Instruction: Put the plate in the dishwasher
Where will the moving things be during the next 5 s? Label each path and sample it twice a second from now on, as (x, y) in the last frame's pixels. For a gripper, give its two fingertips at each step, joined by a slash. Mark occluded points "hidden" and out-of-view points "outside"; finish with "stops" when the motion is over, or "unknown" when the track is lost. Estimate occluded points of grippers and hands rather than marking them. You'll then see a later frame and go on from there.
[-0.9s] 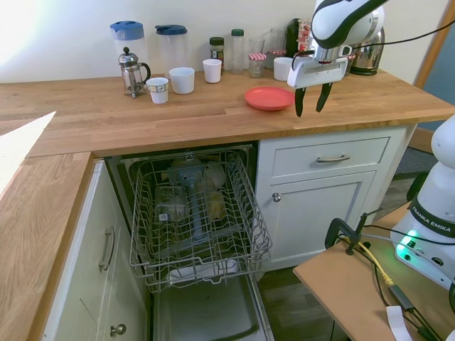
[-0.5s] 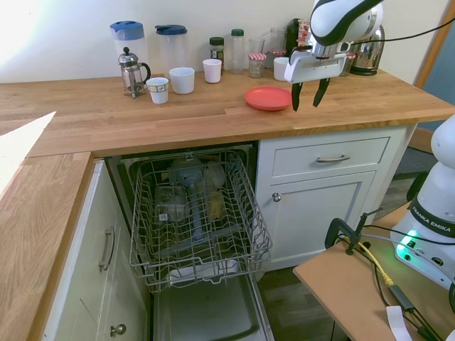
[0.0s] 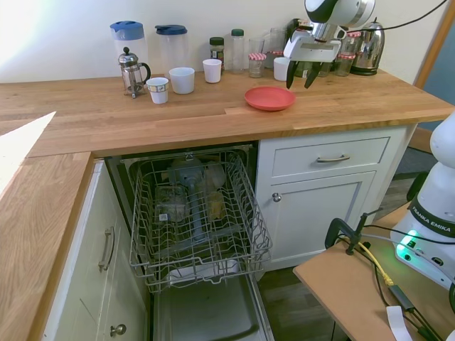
red plate: (269, 98) (269, 98) (269, 98) (269, 98) (267, 99) (265, 99) (256, 99) (237, 82) (212, 90) (196, 140) (186, 176)
gripper: (308, 85)/(291, 85) (298, 83)/(282, 82) (297, 88)/(282, 85) (295, 94)/(283, 92) (290, 97)/(283, 95) (286, 95)/(286, 95) (277, 92)/(277, 92) (261, 75)/(261, 75) (235, 67)/(235, 67) (209, 112)/(209, 112) (198, 143)/(198, 143)

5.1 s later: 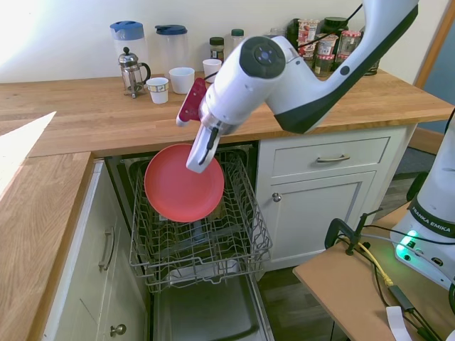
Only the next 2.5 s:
red plate: (184, 183) (178, 187) (185, 201) (178, 214) (178, 223) (175, 224)
gripper: (193, 150)/(193, 150) (182, 156)/(182, 156) (189, 174)/(189, 174) (189, 189)/(189, 189) (195, 202)/(195, 202) (197, 201)/(196, 205)

